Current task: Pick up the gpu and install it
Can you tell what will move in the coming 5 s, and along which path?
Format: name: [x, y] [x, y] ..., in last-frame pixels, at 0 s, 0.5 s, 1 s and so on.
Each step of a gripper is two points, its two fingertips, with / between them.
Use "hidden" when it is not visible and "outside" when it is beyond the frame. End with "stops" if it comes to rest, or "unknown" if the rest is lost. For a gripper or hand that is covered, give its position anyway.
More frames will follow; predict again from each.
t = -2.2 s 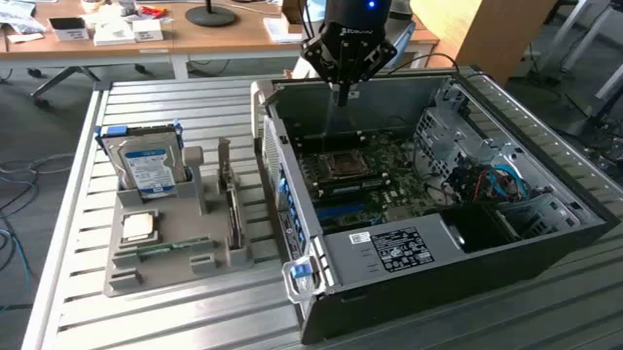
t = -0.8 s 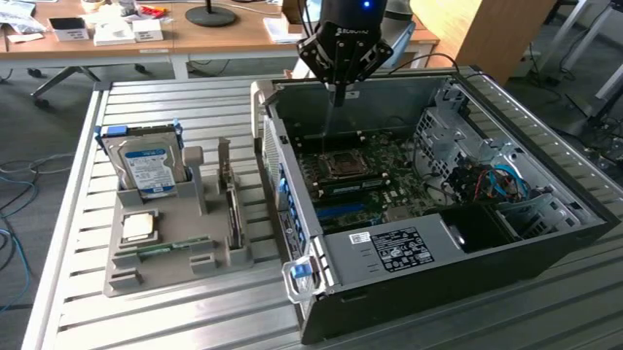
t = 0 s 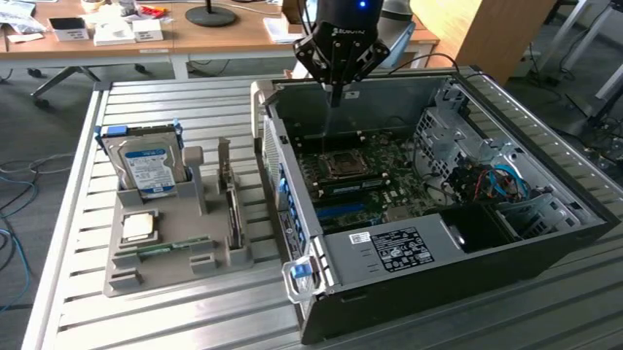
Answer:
gripper: [333, 103]/[333, 103] [330, 103]/[330, 103] [326, 104]/[325, 104] [320, 104]/[320, 104] [316, 104]/[315, 104] [311, 105]/[310, 105] [306, 105]/[306, 105] [304, 106]/[303, 106] [301, 106]/[301, 106] [297, 106]/[297, 106] [294, 107]/[293, 107]

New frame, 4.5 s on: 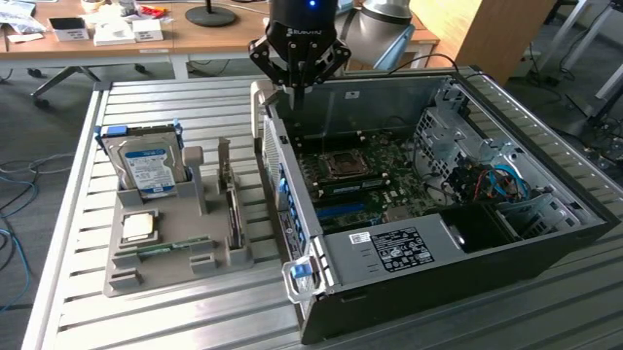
gripper: [297, 106]/[297, 106] [294, 107]/[293, 107] [291, 107]/[290, 107] [288, 107]/[288, 107] [286, 107]/[285, 107] [283, 108]/[283, 108] [281, 108]/[281, 108] [278, 108]/[278, 108] [273, 109]/[272, 109] [267, 109]/[266, 109] [261, 110]/[261, 110]

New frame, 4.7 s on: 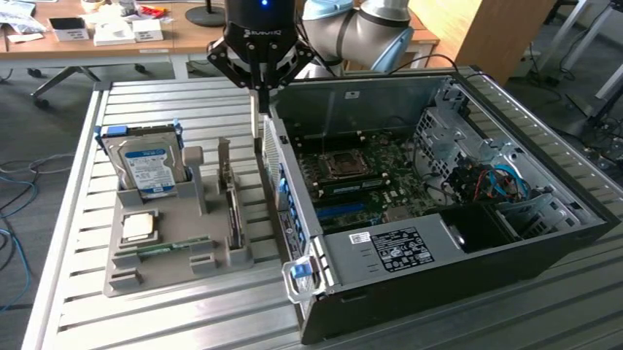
gripper: [264, 109]/[264, 109] [259, 110]/[259, 110] [255, 110]/[254, 110] [250, 111]/[249, 111] [243, 111]/[242, 111] [236, 112]/[236, 112] [230, 113]/[230, 113] [229, 113]/[228, 113] [225, 113]/[225, 113] stops

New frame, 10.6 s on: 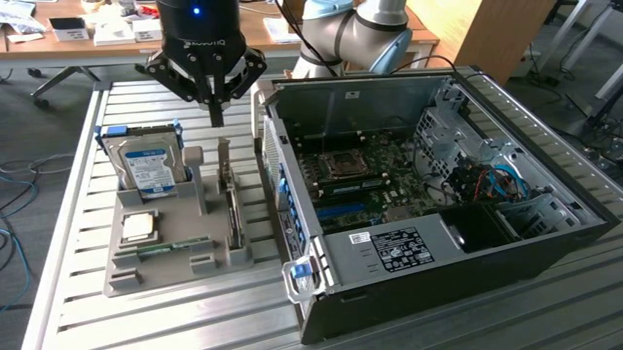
gripper: [218, 123]/[218, 123] [219, 127]/[218, 127] [219, 133]/[219, 133] [220, 137]/[219, 137] stops

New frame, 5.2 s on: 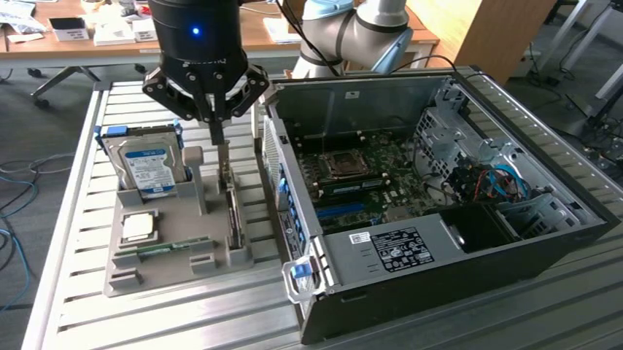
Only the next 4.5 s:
gripper: [219, 141]/[218, 141] [216, 142]/[215, 142] [214, 145]/[213, 145] [214, 146]/[213, 146] [214, 146]/[213, 146] [214, 146]/[213, 146] [217, 146]/[211, 146] [222, 145]/[205, 147] stops

